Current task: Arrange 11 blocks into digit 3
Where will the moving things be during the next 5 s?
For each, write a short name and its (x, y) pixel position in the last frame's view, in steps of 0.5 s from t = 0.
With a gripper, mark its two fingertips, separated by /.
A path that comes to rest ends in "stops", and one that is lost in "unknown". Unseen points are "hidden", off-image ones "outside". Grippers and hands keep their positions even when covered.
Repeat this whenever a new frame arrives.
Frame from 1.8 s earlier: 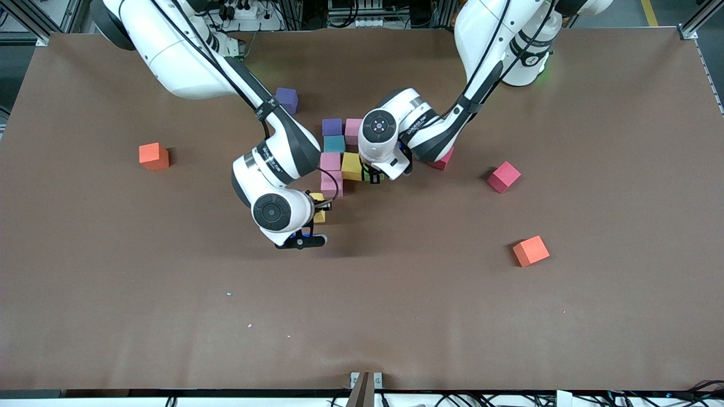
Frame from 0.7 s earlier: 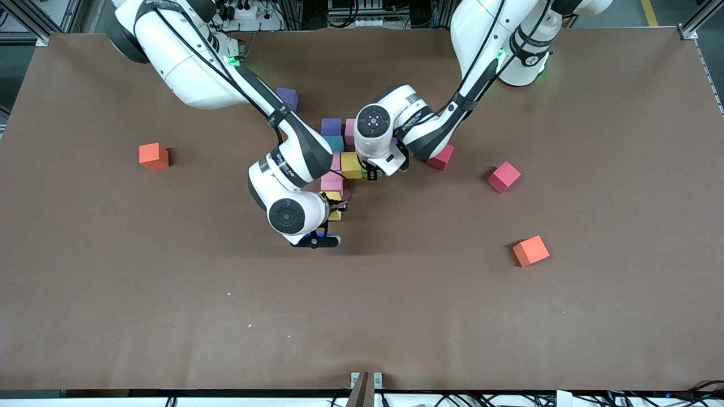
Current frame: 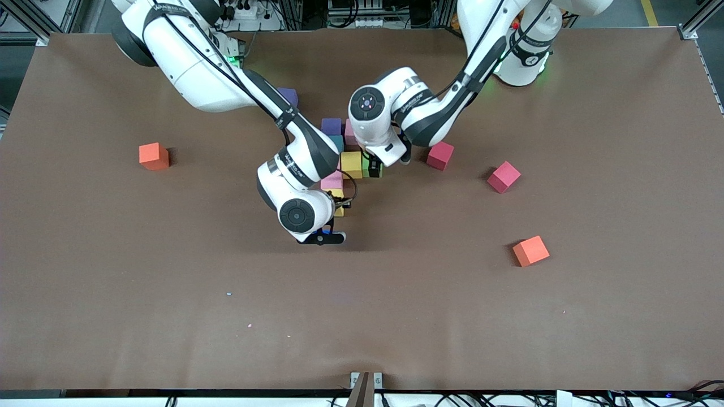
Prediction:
crimson block: (440, 155) (440, 155) (440, 155) (440, 155) (440, 155) (440, 155) (439, 155) (427, 164) (406, 179) (385, 195) (370, 201)
robot's left gripper: (377, 171)/(379, 143) (386, 168)/(392, 140) (415, 163)/(428, 136) (436, 165)/(450, 141) (438, 165)/(453, 142) (436, 165)/(451, 142) (435, 164)/(447, 146) (424, 170)/(434, 157) (411, 203)/(417, 187) (387, 218)/(388, 201) (370, 205)/(370, 188)
robot's right gripper: (324, 201)/(340, 200) (325, 200)/(340, 200) (321, 202)/(341, 201) (318, 204)/(347, 202) (308, 204)/(339, 202) (245, 215)/(279, 216) (162, 213)/(199, 218) (89, 206)/(129, 209) (20, 171)/(65, 171) (31, 154)/(79, 149) (49, 156)/(96, 148)

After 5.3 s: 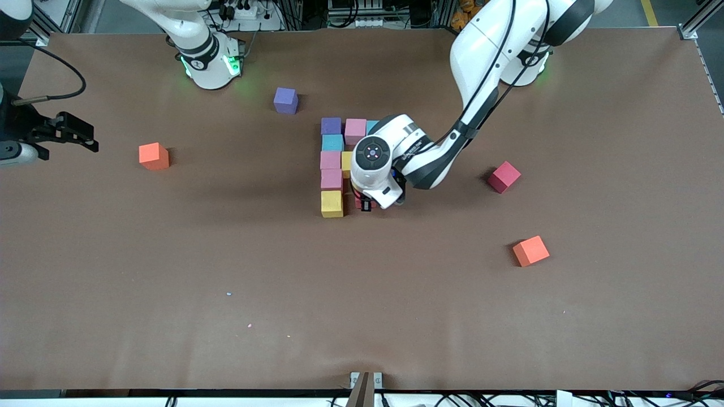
crimson block: (365, 197) (359, 200) (355, 202) stops
robot's left gripper: (365, 203)/(366, 186) (359, 207)/(360, 191) (355, 209)/(356, 193) (355, 211)/(355, 194) (354, 212)/(355, 196) (353, 212)/(354, 196) (352, 212)/(353, 196) (352, 217)/(353, 191) (351, 217)/(352, 188) (380, 199)/(387, 169) (446, 185)/(462, 158)

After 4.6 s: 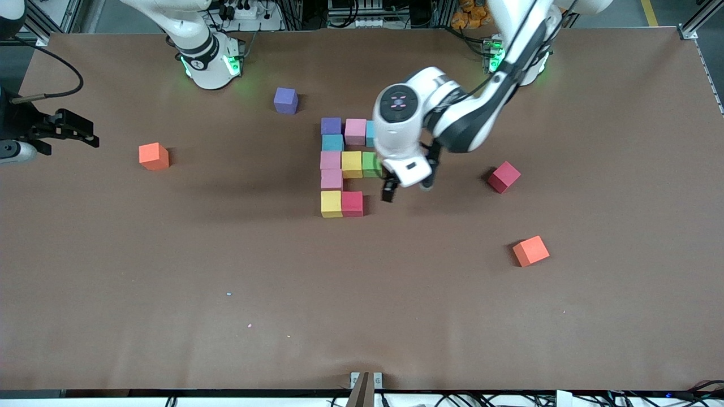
crimson block: (503, 176) (503, 176) (503, 176) (503, 176) (503, 176) (506, 176) (509, 177) (509, 178) (510, 180) (468, 199) (433, 211)
robot's left gripper: (389, 198)/(396, 168) (453, 183)/(470, 157) (480, 180)/(501, 158) (494, 182)/(517, 163) (494, 180)/(516, 163) (496, 182)/(519, 166) (504, 185)/(527, 169) (503, 185)/(526, 169) (505, 185)/(520, 175) (477, 206)/(488, 191) (424, 223)/(429, 205)

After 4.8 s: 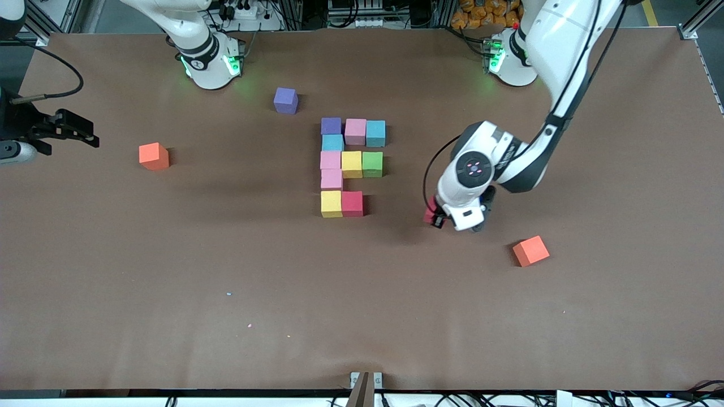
crimson block: (439, 213) (418, 208) (398, 203) (378, 199) (375, 199) stops
robot's left gripper: (436, 220)/(442, 203) (397, 218)/(401, 200) (387, 210)/(388, 192) (379, 206)/(380, 189) (376, 212)/(378, 194) (374, 213)/(376, 196) (366, 213)/(371, 186) (374, 217)/(380, 188) (391, 210)/(405, 179) (439, 196)/(464, 168) (515, 179)/(548, 154)

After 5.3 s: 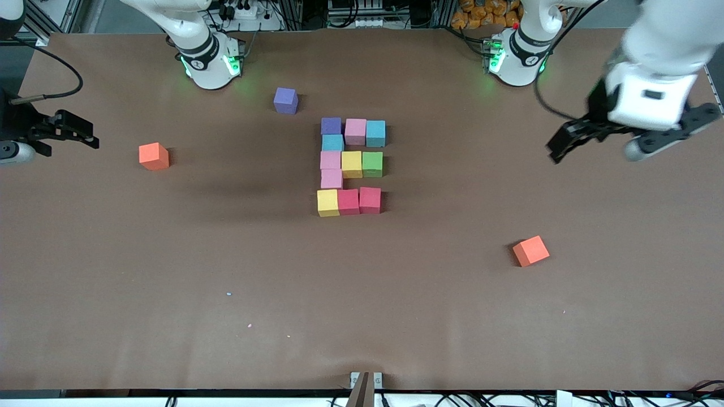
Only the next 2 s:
robot's left gripper: (553, 161)/(592, 141) (613, 128)/(664, 122) (618, 119)/(669, 126) (605, 130)/(652, 127) (603, 133)/(651, 130)
robot's right gripper: (53, 152)/(97, 145) (53, 152)/(97, 145) (44, 152)/(90, 146) (30, 148)/(79, 145) (16, 138)/(67, 133)

